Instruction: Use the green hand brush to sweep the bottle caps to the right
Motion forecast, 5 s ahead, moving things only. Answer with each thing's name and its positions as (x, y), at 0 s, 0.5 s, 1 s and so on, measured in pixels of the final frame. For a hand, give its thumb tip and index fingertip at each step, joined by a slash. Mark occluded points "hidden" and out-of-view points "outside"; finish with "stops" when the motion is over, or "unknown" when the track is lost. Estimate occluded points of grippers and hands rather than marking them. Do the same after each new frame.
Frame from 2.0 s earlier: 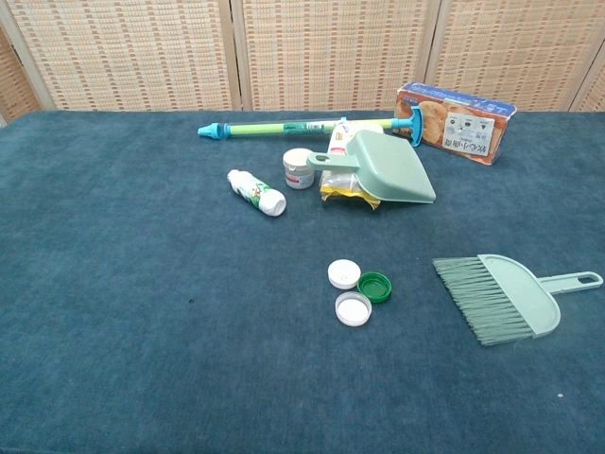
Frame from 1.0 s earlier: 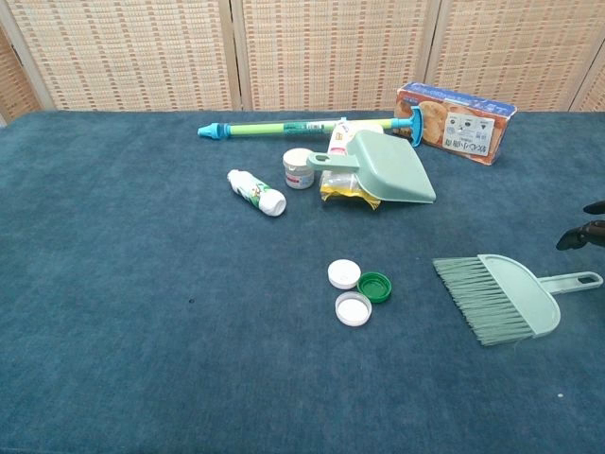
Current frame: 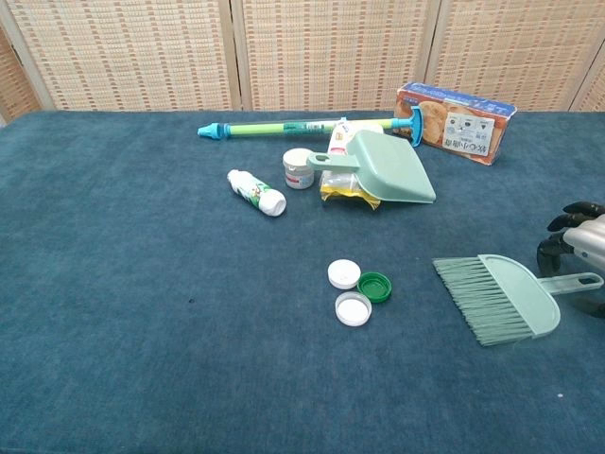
green hand brush: (508, 296) (510, 299) (502, 288) (476, 261) (367, 277) (331, 279) (348, 272) (383, 263) (431, 255) (488, 245) (549, 229)
white bottle cap: (344, 274) (344, 274) (344, 274) (344, 274) hidden hidden hidden hidden (380, 254) (393, 245) (393, 245)
green bottle cap: (374, 287) (374, 287) (374, 287) (374, 287) hidden (374, 287) hidden hidden hidden hidden (463, 228)
five-fingered robot hand: (573, 301)/(548, 278) (562, 297)/(547, 282) (555, 292)/(546, 277) (541, 253)/(524, 236) (427, 239)/(401, 227) (369, 236)/(345, 231) (380, 239)/(356, 234) (414, 232)/(391, 225) (461, 225)/(437, 219) (518, 216)/(494, 210) (580, 200)/(555, 193)

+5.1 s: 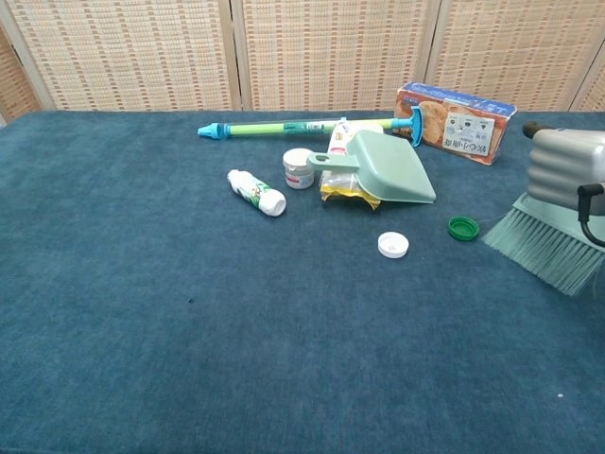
green hand brush: (561, 226) (576, 203) (444, 198) (410, 217) (457, 212) (527, 196) (573, 176) (551, 170) (505, 186) (562, 178) (570, 179)
white bottle cap: (393, 245) (393, 245) (393, 245) hidden hidden hidden (482, 202) (482, 202) hidden hidden (527, 187)
green bottle cap: (463, 228) (463, 228) hidden (463, 228) hidden hidden (510, 216) (510, 216) hidden hidden hidden
five-fingered robot hand: (593, 197)/(567, 190) (603, 171)/(589, 166) (479, 165)/(456, 158) (439, 191)/(416, 184) (484, 189)/(460, 183) (555, 172)/(531, 165) (603, 152)/(583, 145) (582, 145)/(563, 137) (534, 164)/(512, 156) (594, 156)/(571, 148) (603, 152)/(583, 144)

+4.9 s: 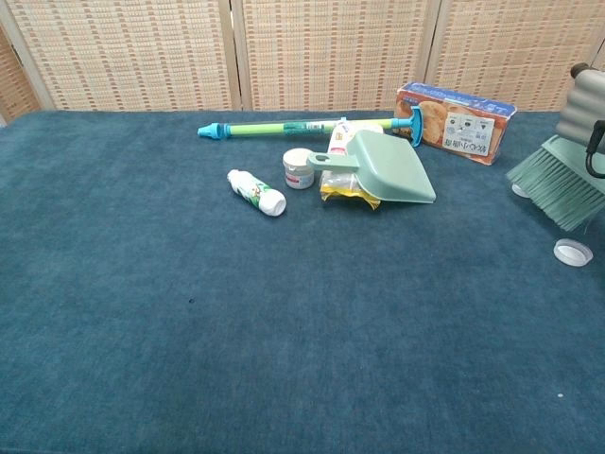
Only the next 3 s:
green hand brush: (574, 167) (557, 224) (586, 218) (590, 196) (574, 197) (552, 243) (541, 267)
translucent white bottle cap: (573, 253) hidden hidden (600, 223) hidden hidden (600, 223)
five-fingered robot hand: (603, 142)/(586, 133) (599, 193)/(572, 185) (603, 192)/(599, 185) (603, 169)/(603, 162) (603, 180)/(603, 168) (603, 239)/(596, 222) (603, 246)/(599, 217)

